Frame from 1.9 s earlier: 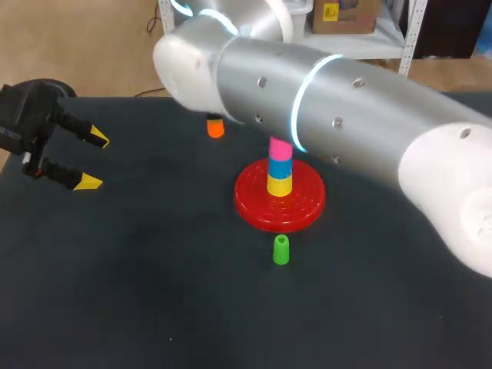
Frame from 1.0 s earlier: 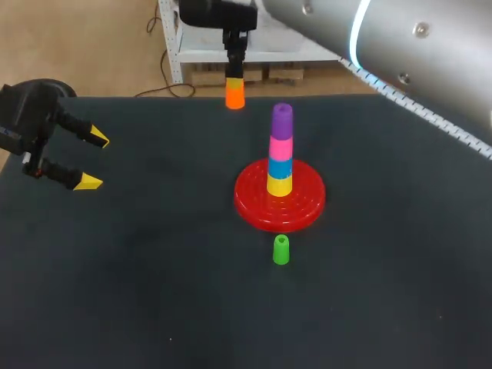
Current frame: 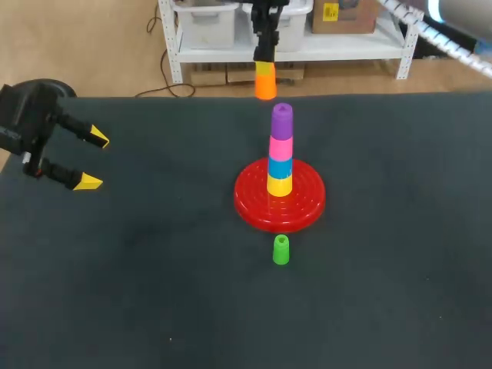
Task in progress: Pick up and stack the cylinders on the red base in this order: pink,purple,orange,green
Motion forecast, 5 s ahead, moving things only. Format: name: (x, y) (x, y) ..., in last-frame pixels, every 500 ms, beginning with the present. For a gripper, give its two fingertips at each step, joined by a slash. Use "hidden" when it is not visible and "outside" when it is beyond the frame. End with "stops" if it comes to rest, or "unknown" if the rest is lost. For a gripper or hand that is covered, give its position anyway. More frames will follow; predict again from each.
orange cylinder: (265, 82) (276, 78) (285, 88) (286, 95) (284, 95) (280, 95) (280, 99) (279, 104) (280, 102) (281, 101) hidden
right gripper: (264, 75)/(268, 67) (274, 71)/(279, 64) (284, 81)/(288, 74) (284, 89)/(289, 81) (282, 90)/(287, 81) (279, 89)/(284, 81) (278, 93)/(283, 85) (277, 98)/(282, 88) (276, 100)/(283, 84) (275, 111)/(286, 82) (271, 148)/(284, 112)

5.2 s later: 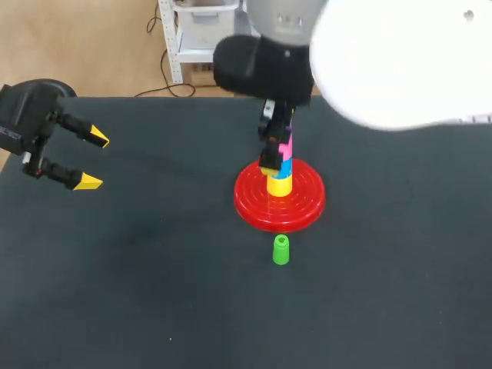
green cylinder: (281, 250) (281, 250) (281, 250) (281, 250) (281, 250) (281, 250) (281, 250) (281, 250) (280, 254) (279, 255) (273, 231)
right gripper: (269, 175)/(283, 135) (273, 229)/(285, 184) (263, 261)/(278, 215) (268, 273)/(285, 230) (277, 267)/(289, 226) (274, 271)/(289, 230) (272, 275)/(287, 234) (272, 275)/(287, 234) (275, 265)/(284, 243) (275, 260)/(282, 246) (271, 236)/(277, 222)

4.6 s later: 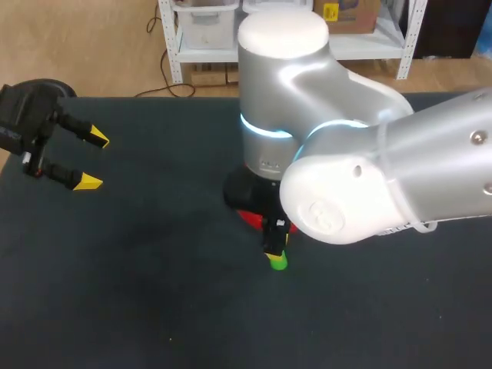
green cylinder: (278, 254) (272, 226) (274, 164) (283, 98) (288, 76) stops
right gripper: (274, 260)/(281, 245) (270, 230)/(276, 216) (274, 166)/(280, 154) (284, 99)/(288, 87) (287, 74)/(291, 65) stops

